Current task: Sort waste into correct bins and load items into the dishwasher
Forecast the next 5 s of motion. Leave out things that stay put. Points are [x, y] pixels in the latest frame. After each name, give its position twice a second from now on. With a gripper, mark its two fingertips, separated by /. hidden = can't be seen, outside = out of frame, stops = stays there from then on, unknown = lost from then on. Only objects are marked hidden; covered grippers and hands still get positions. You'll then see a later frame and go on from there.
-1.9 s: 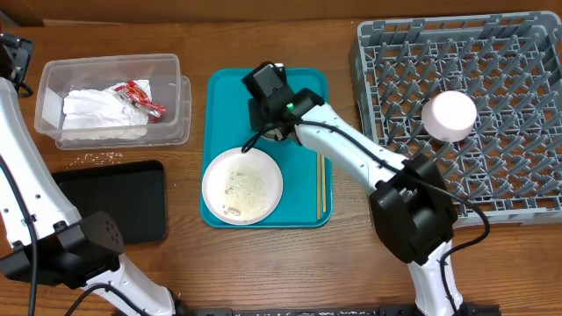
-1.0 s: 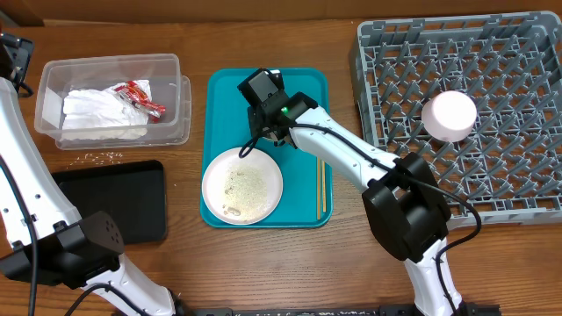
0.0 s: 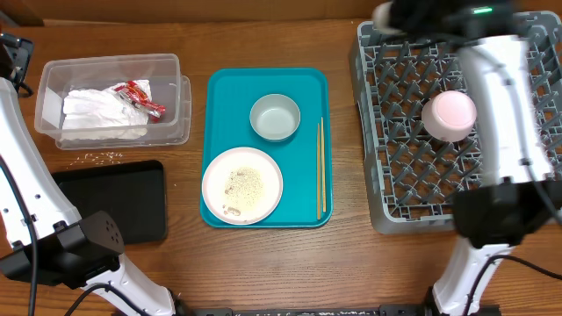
white cup: [392, 18] [417, 29] [414, 44] [420, 51] [415, 37] [414, 47] [412, 46] [421, 47] [429, 64] stops
robot's right gripper: [399, 10]/[399, 10] [422, 25]/[422, 25] [419, 39]/[419, 39] [432, 42]/[432, 42] [429, 29]/[429, 30] [427, 36]/[426, 38] [426, 38]/[426, 38] [440, 49]/[440, 52] [475, 30]/[479, 39] [426, 32]/[426, 32] [435, 47]/[435, 47]

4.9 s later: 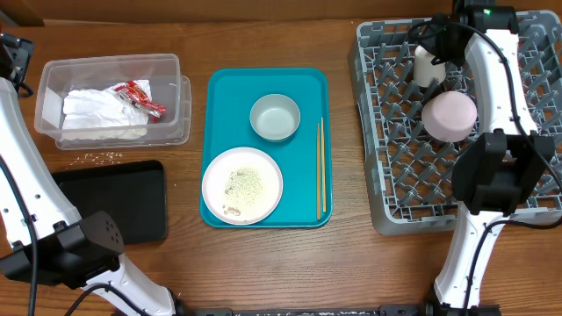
grey bowl: [275, 117] [275, 117] [275, 117] [275, 117] [275, 117] [275, 117] [275, 117] [275, 117] [275, 117] [277, 116] [293, 107]
robot's right gripper: [434, 47]/[434, 47] [434, 47]/[434, 47] [433, 50]/[433, 51] [446, 63]/[446, 63] [389, 27]/[414, 39] [267, 69]/[299, 63] [241, 112]/[266, 103] [242, 118]/[262, 111] [248, 127]/[263, 122] [257, 131]/[262, 129] [257, 112]/[258, 112]

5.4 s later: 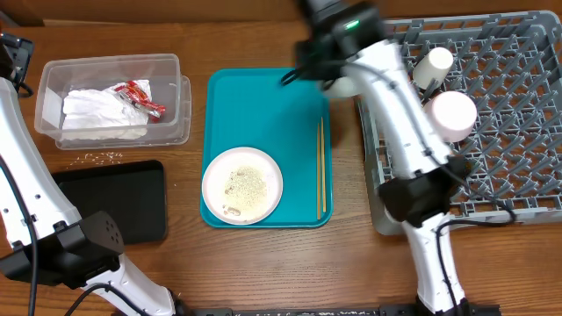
grey bowl: [346, 74] [392, 68] [456, 97] [466, 125] [452, 144] [455, 152] [451, 154] [453, 155] [459, 161] [462, 172] [462, 174]
robot's right gripper: [319, 70]/[319, 70] [366, 57]/[367, 57] [454, 63]/[455, 63] [442, 104]/[443, 104] [463, 134]/[463, 134] [463, 132]/[463, 132] [456, 138]/[456, 138] [459, 136]/[459, 138] [496, 137]/[496, 141] [502, 141]/[504, 146] [465, 151]/[465, 151]

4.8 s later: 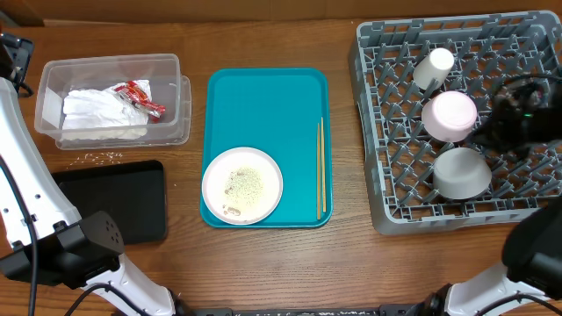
robot's right gripper: [468, 139]/[468, 139] [475, 167]/[475, 167] [494, 182]/[494, 182] [494, 158]/[494, 159] [378, 112]/[413, 128] [318, 103]/[332, 104] [301, 125]/[318, 125] [308, 139]/[320, 140] [311, 149]/[320, 149] stops

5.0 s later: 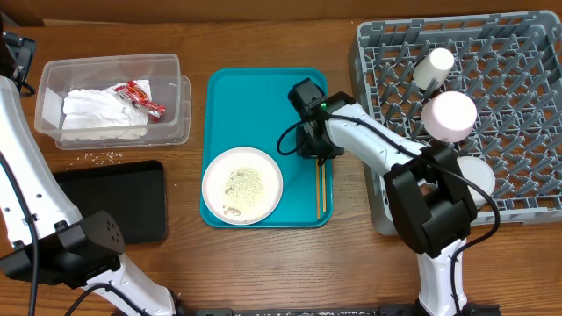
wooden chopstick: [318, 171] [314, 171] [329, 147] [416, 108] hidden hidden hidden hidden hidden hidden hidden
wooden chopstick: [323, 164] [323, 164] [323, 164] [323, 164] [323, 164] [323, 164] [323, 164] [323, 164] [322, 164] [322, 165] [372, 109]
robot's right gripper: [311, 152]/[320, 152] [313, 152]/[314, 152] [328, 124]/[328, 124] [414, 81]/[415, 81] [393, 106]/[403, 105] [371, 109]/[383, 109] [314, 116]/[347, 113] [308, 137]/[321, 135] [311, 151]/[325, 150] [322, 155]/[323, 155] [371, 84]/[371, 84]

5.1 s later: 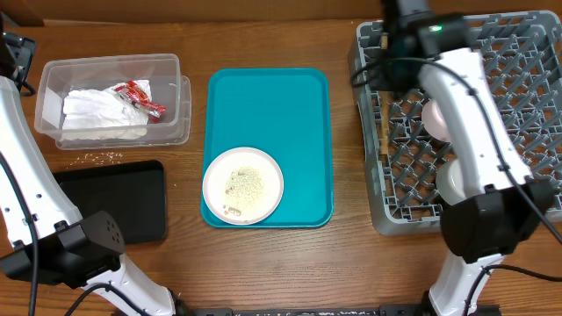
wooden chopstick: [385, 95] [396, 119] hidden hidden hidden hidden hidden hidden hidden hidden hidden
robot's left gripper: outside/[12, 61] outside/[12, 61] outside/[12, 61] outside/[12, 60] outside/[12, 60] outside/[12, 61] [25, 103]/[38, 51] [120, 108]/[138, 70] [231, 118]/[270, 99] [271, 155]/[302, 148] [267, 153]/[297, 147]
robot's right gripper: [389, 82]/[389, 82] [392, 109]/[392, 109] [376, 126]/[397, 125] [331, 97]/[362, 99] [324, 87]/[356, 95] [428, 63]/[460, 86] [452, 63]/[483, 89] stops

